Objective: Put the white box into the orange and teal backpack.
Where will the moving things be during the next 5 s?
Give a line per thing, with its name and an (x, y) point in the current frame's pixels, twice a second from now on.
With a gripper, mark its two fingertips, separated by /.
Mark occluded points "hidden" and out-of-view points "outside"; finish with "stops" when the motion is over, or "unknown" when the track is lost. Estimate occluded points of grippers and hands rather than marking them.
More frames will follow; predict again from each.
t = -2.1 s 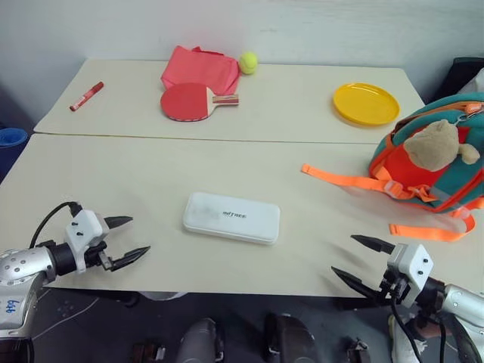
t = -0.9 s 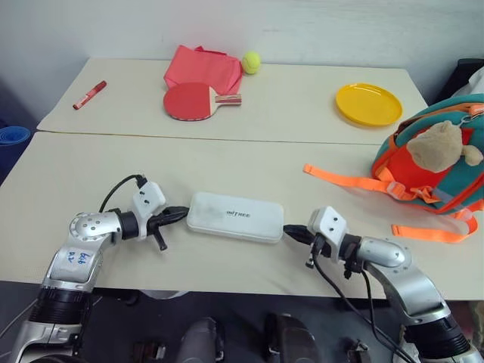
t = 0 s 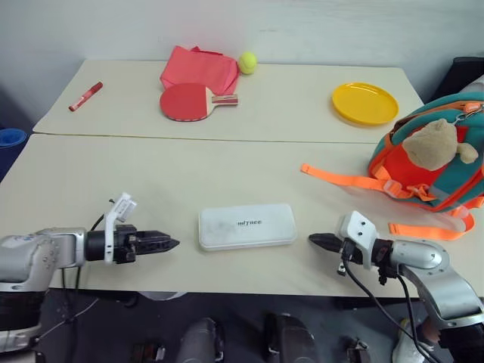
white box: (250, 226) (253, 226) (252, 221) (251, 215) (250, 209) (245, 225) (230, 218) (210, 199) (190, 186) (219, 169) (235, 147)
orange and teal backpack: (445, 154) (445, 154) (445, 154) (445, 154) (445, 154) (445, 154) (415, 161) (369, 179) (352, 191) (364, 187) (367, 191)
beige plush keychain: (438, 147) (438, 147) (438, 147) (438, 147) (438, 147) (438, 147) (377, 145) (302, 164) (300, 197) (327, 199) (321, 198)
left gripper: (177, 242)/(180, 243) (200, 222)/(203, 220) (210, 221)/(214, 218) (218, 221)/(222, 218) (225, 221)/(231, 218) (222, 234)/(227, 234) (207, 227)/(212, 226) (190, 209)/(194, 207) (173, 199)/(177, 195) (198, 186)/(204, 183) (211, 167)/(217, 163)
right gripper: (309, 236)/(308, 238) (302, 228)/(301, 230) (334, 230)/(324, 237) (375, 235)/(352, 246) (417, 240)/(380, 256) (449, 190)/(428, 199) (403, 188)/(384, 198) (337, 212)/(316, 225) (344, 223)/(328, 237) (367, 218)/(352, 229) (364, 224)/(349, 236)

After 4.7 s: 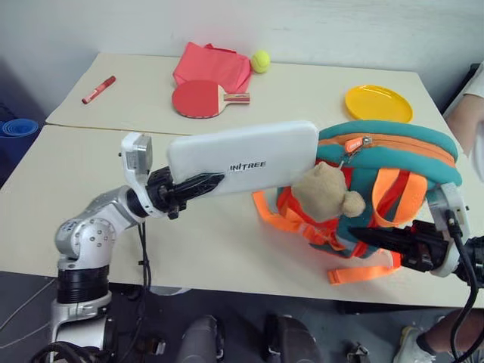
white box: (244, 160) (230, 138) (262, 149) (293, 154) (278, 129) (322, 148) hidden hidden hidden hidden hidden
orange and teal backpack: (367, 186) (368, 194) (370, 194) (375, 193) (377, 167) (384, 176) (383, 179) (377, 178) (379, 179) (376, 180) (372, 184)
beige plush keychain: (324, 192) (319, 202) (317, 204) (318, 201) (320, 161) (332, 167) (329, 167) (316, 162) (326, 162) (300, 150) (281, 163)
left gripper: (219, 178)/(225, 175) (206, 160)/(211, 156) (236, 159)/(240, 165) (265, 155)/(268, 170) (257, 129)/(259, 142) (307, 153)/(303, 166) (308, 157)/(303, 179) (277, 148)/(271, 183) (304, 139)/(302, 184) (283, 137)/(282, 151) (252, 155)/(253, 169)
right gripper: (363, 219)/(348, 230) (365, 228)/(350, 240) (365, 228)/(350, 240) (365, 226)/(350, 238) (375, 199)/(361, 208) (379, 203)/(365, 212) (380, 203)/(366, 212) (378, 200)/(365, 209) (373, 201)/(358, 211) (372, 206)/(358, 215) (373, 215)/(354, 226)

